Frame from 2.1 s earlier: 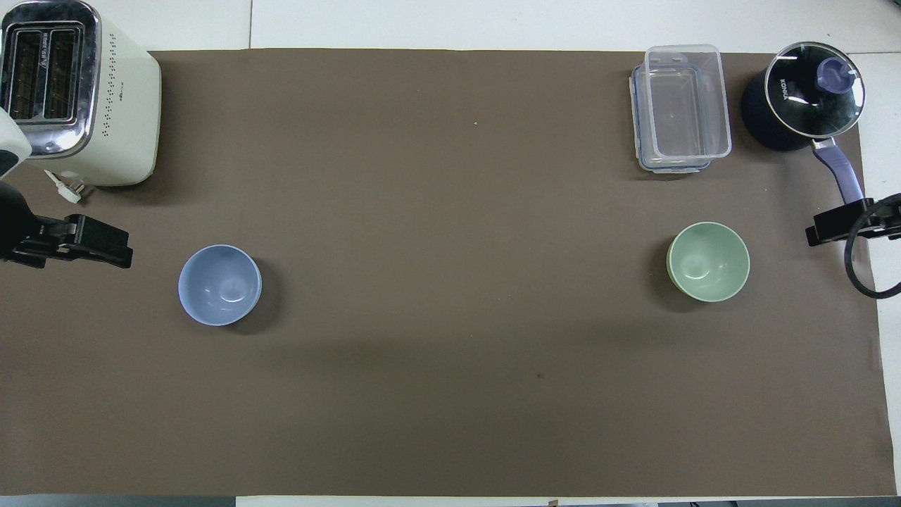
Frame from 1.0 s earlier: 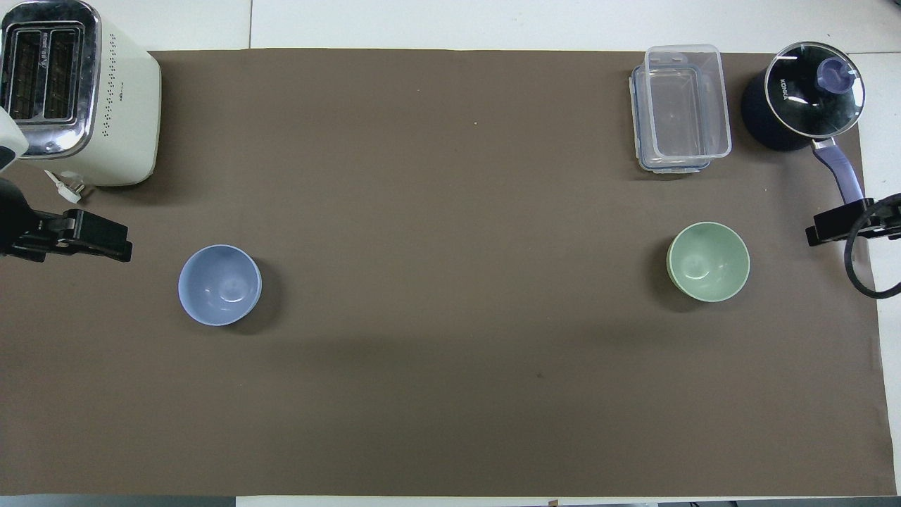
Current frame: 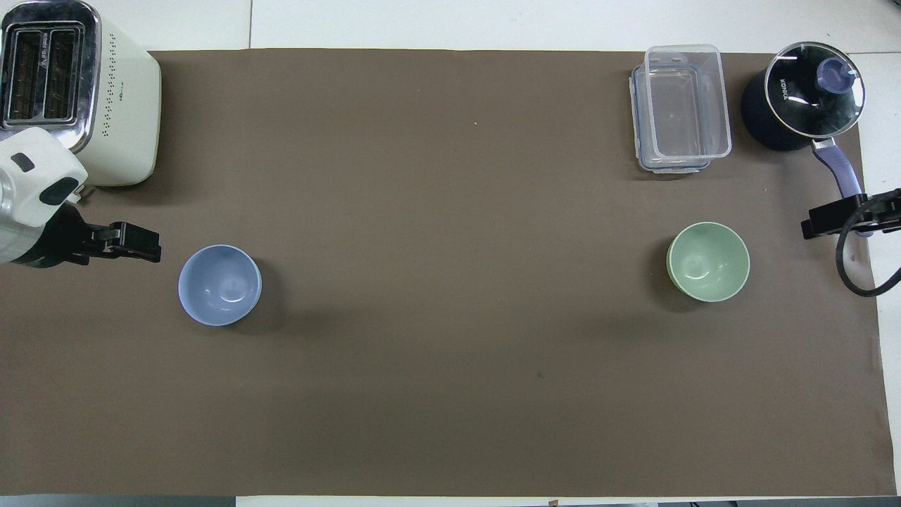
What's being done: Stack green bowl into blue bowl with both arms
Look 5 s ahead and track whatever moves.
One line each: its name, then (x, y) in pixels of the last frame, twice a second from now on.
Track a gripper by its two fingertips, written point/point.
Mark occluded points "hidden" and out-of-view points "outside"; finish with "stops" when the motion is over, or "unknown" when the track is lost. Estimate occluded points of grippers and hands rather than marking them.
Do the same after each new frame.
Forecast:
blue bowl: (220, 284) (220, 284) (220, 284) (225, 273) (235, 248) (361, 256) (432, 299) stops
green bowl: (708, 262) (708, 262) (708, 262) (708, 262) (708, 262) (708, 262) (708, 262) (708, 262) (708, 262) (696, 261) (637, 249)
robot's left gripper: (166, 257)/(105, 257) (200, 267)/(153, 263) (205, 273)/(166, 267) (195, 275)/(185, 274) (194, 244)/(192, 243) (335, 247)/(332, 247) (401, 289)/(398, 288) (402, 287)/(399, 287) (405, 285)/(399, 284) (403, 273)/(352, 264) (254, 225)/(191, 222)
robot's right gripper: (851, 223)/(782, 229) (824, 249)/(761, 254) (785, 256)/(724, 261) (757, 248)/(699, 255) (766, 233)/(710, 240) (752, 241)/(698, 251) (754, 234)/(704, 250) (764, 240)/(715, 255) (738, 245)/(706, 257) (726, 248)/(723, 249) (689, 237)/(686, 238)

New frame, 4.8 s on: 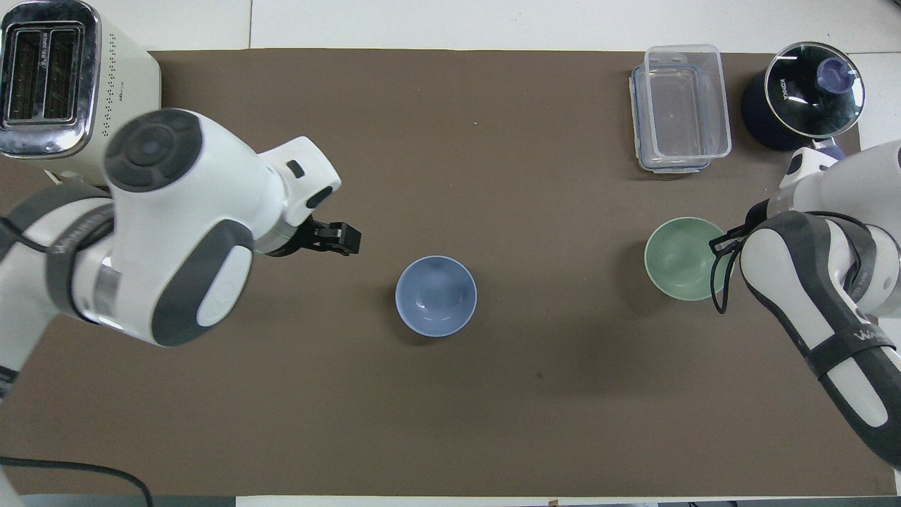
green bowl: (687, 258) (573, 240) (418, 252) (418, 269) (416, 285) (421, 288) (427, 292) (428, 293) stops
robot's left gripper: (343, 245)/(284, 240) (179, 227)/(113, 226) (145, 253)/(70, 251) (136, 262)/(59, 260) (133, 249)/(57, 247) (134, 248)/(57, 246) (133, 245)/(57, 243) (134, 244)/(57, 242) (134, 244)/(57, 242) (133, 242)/(56, 241) (124, 248)/(45, 245)
robot's right gripper: (716, 245)/(714, 246) (609, 231)/(606, 232) (461, 252)/(458, 252) (460, 264)/(457, 264) (455, 284)/(452, 284) (464, 288)/(461, 288) (464, 288)/(461, 288) (467, 288)/(464, 288) (469, 289)/(465, 289) (475, 287)/(459, 289) (520, 259)/(468, 264)

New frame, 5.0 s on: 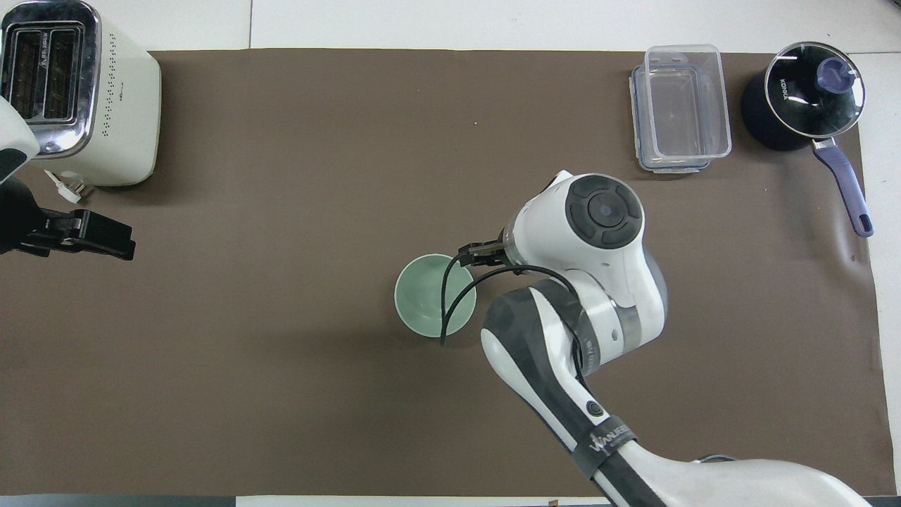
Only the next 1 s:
robot's right gripper: (528, 253)/(475, 259) (695, 197)/(627, 206) (816, 206)/(739, 216)

